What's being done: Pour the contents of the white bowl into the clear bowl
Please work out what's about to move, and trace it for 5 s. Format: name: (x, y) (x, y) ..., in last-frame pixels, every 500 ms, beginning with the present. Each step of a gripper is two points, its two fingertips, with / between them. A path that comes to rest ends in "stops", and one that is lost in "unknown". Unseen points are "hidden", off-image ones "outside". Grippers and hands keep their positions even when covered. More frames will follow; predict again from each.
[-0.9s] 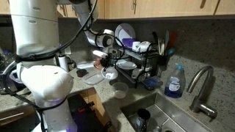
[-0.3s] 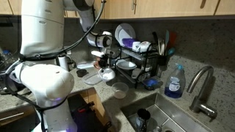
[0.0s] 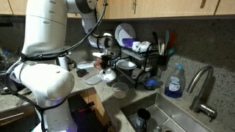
white bowl: (108, 76) (108, 78) (108, 79) stops
gripper: (104, 73)/(104, 73) (105, 76)/(105, 76) (104, 78)/(104, 77) (105, 79)/(104, 78) (105, 79)/(105, 79) (105, 79)/(105, 79) (105, 79)/(105, 79) (105, 80)/(105, 79) (106, 80)/(104, 80) (108, 78)/(104, 77) (109, 73)/(104, 71)

